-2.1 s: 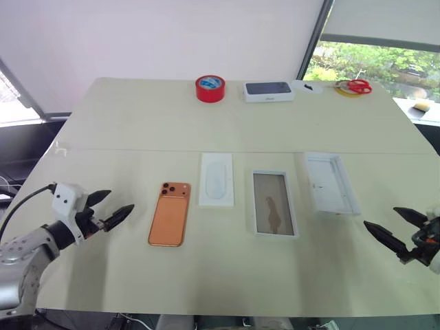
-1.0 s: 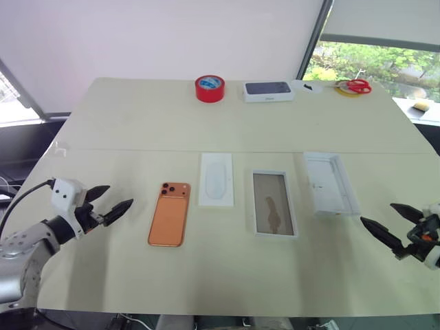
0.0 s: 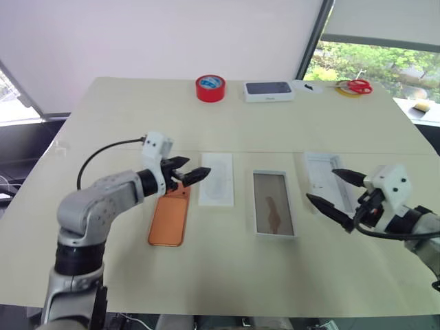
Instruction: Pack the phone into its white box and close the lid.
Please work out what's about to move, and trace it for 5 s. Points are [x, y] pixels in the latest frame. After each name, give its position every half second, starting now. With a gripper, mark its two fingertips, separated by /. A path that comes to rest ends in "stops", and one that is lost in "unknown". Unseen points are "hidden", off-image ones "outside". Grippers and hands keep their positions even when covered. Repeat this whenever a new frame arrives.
white insert tray: [217, 179] [217, 179] [218, 180] [220, 180] [221, 176] [219, 157] [202, 150] [222, 163] [243, 180] [248, 188] [245, 188]
white box base with brown interior: [274, 204] [274, 204] [274, 204] [274, 204] [273, 203] [272, 195] [248, 185] [245, 186] stops
white box lid with orange phone picture: [331, 184] [331, 184] [331, 184] [331, 184] [332, 184] [340, 184] stops
left gripper: [211, 169]/[190, 159] [218, 177]/[203, 173] [218, 181]/[208, 177] [208, 177]/[206, 179] [209, 171]/[207, 173] [204, 153]/[203, 155] [188, 147]/[186, 149] [208, 159]/[207, 162] [230, 172]/[228, 174] [234, 170]/[232, 174] [213, 158]/[207, 158]
right gripper: [306, 194]/[331, 171] [285, 208]/[307, 182] [275, 217]/[295, 189] [270, 233]/[286, 205] [271, 249]/[280, 227] [267, 227]/[272, 222] [246, 221]/[249, 207] [261, 211]/[269, 190] [273, 202]/[285, 180] [273, 197]/[283, 179] [268, 180]/[270, 175]

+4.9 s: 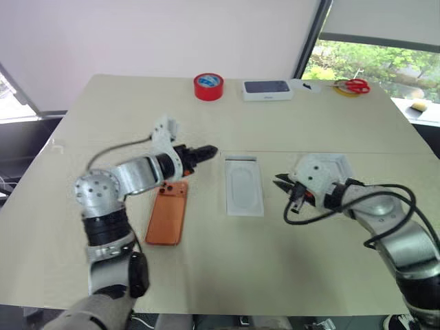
orange phone: [168, 213] [168, 213] [168, 213] [168, 213] [168, 213] [168, 213] [178, 212] [191, 211] [196, 209] stops
left gripper: [218, 148]/[213, 153] [192, 194]/[180, 179] [192, 206]/[183, 189] [185, 205]/[174, 189] [174, 197]/[157, 186] [162, 190]/[141, 182] [171, 212]/[156, 210] [191, 220]/[180, 222] [196, 212]/[187, 215] [196, 204]/[189, 207] [196, 200]/[189, 204]
right gripper: [273, 181]/[275, 175] [250, 175]/[252, 173] [244, 172]/[245, 170] [237, 179]/[239, 177] [229, 188]/[231, 186] [221, 197]/[223, 195] [212, 204]/[214, 202] [210, 206]/[211, 204] stops

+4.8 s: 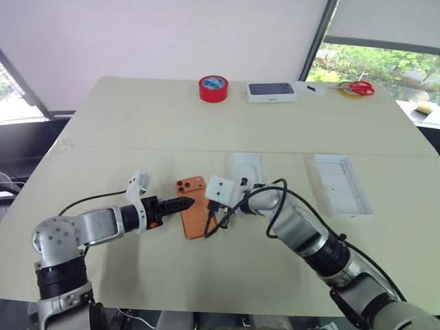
orange phone: [195, 208] [196, 208] [191, 201] [194, 199] [198, 187] [238, 176] [255, 178] [257, 180] [257, 181] stops
white box base with brown interior: [248, 184] [250, 185] [248, 184] [249, 184] [252, 184] [253, 183] [256, 184] stops
white box lid with orange phone picture: [343, 186] [344, 187] [344, 186] [344, 186] [349, 187] [348, 187] [351, 189] stops
left gripper: [195, 200]/[188, 204] [198, 201]/[190, 204] [203, 197]/[192, 200] [188, 198]/[186, 201] [192, 187]/[190, 190] [233, 176]/[230, 178] [250, 179]/[247, 182] [246, 177]/[243, 179] [238, 173]/[236, 175] [241, 172]/[240, 174] [268, 198]/[266, 200]
right gripper: [210, 206]/[212, 204] [214, 209]/[215, 207] [208, 208]/[210, 206] [208, 207]/[210, 205] [223, 193]/[224, 191] [281, 188]/[283, 186] [298, 192]/[300, 189] [297, 190]/[298, 188] [293, 188]/[295, 186] [284, 184]/[285, 182] [280, 197]/[281, 195]

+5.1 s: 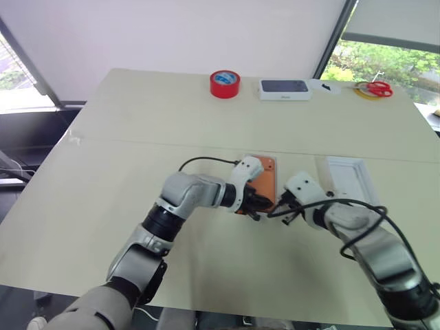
orange phone: [257, 185] [253, 182] [261, 184] [281, 194] [311, 211] [313, 204] [313, 203] [313, 204] [317, 208] [319, 209] [321, 209]
white box base with brown interior: [257, 186] [253, 184] [261, 186] [281, 196] [311, 212] [312, 206] [312, 205] [312, 207] [317, 210] [319, 211] [321, 211]
left gripper: [273, 203]/[272, 205] [269, 175]/[268, 177] [242, 186]/[241, 188] [263, 201]/[262, 203] [307, 229]/[305, 230] [297, 212]/[296, 213] [294, 208]/[293, 210] [294, 209]/[292, 210] [296, 208]/[294, 209] [286, 200]/[285, 201] [269, 187]/[267, 189]
right gripper: [279, 200]/[280, 198] [294, 199]/[295, 197] [278, 190]/[280, 188] [297, 194]/[298, 192] [326, 219]/[327, 217] [338, 195]/[340, 193] [332, 195]/[333, 193] [334, 209]/[336, 207] [339, 222]/[341, 220] [341, 214]/[348, 211] [342, 195]/[359, 189]

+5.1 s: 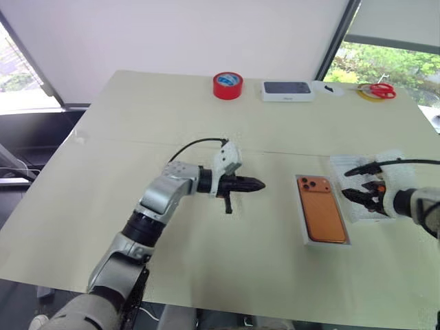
white box lid with orange phone picture: [362, 189] [360, 188] [362, 185] [318, 166] [278, 183] [294, 217] [290, 223] [288, 223] [291, 223] [277, 182] [278, 196]
left gripper: [265, 185]/[264, 186] [258, 205]/[256, 206] [258, 208]/[256, 210] [255, 185]/[253, 187] [259, 173]/[258, 175] [276, 193]/[274, 195] [273, 197]/[272, 199] [244, 185]/[243, 186] [236, 194]/[234, 195] [232, 184]/[230, 186] [271, 200]/[269, 202]
right gripper: [342, 191]/[362, 185] [335, 188]/[347, 188] [336, 186]/[340, 188] [301, 166]/[304, 168] [265, 177]/[267, 180] [273, 185]/[276, 188] [285, 194]/[289, 195] [258, 217]/[285, 210] [261, 216]/[266, 218] [258, 175]/[261, 177] [257, 188]/[260, 190]

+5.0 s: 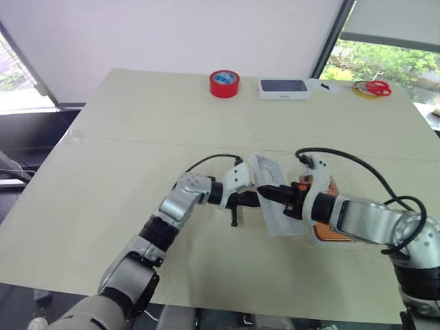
white box base with brown interior: [326, 210] [329, 211] [330, 211] [330, 211] [331, 212] [330, 211] [331, 211] [336, 214] hidden hidden hidden
white box lid with orange phone picture: [278, 196] [294, 198] [311, 195] [320, 197] [319, 201] [320, 200] [332, 206] [337, 210] [334, 208] stops
left gripper: [271, 200]/[269, 202] [284, 197]/[282, 199] [307, 193]/[306, 195] [313, 193]/[311, 195] [285, 182]/[284, 184] [295, 204]/[294, 206] [308, 210]/[307, 212] [314, 214]/[313, 216] [312, 208]/[310, 210] [310, 198]/[309, 200] [305, 173]/[303, 175]
right gripper: [257, 188]/[260, 190] [277, 184]/[282, 186] [331, 172]/[336, 174] [349, 174]/[354, 180] [346, 188]/[348, 186] [340, 195]/[341, 193] [348, 204]/[349, 202] [352, 208]/[353, 206] [349, 207]/[351, 205] [350, 207]/[352, 205] [365, 206]/[368, 204]

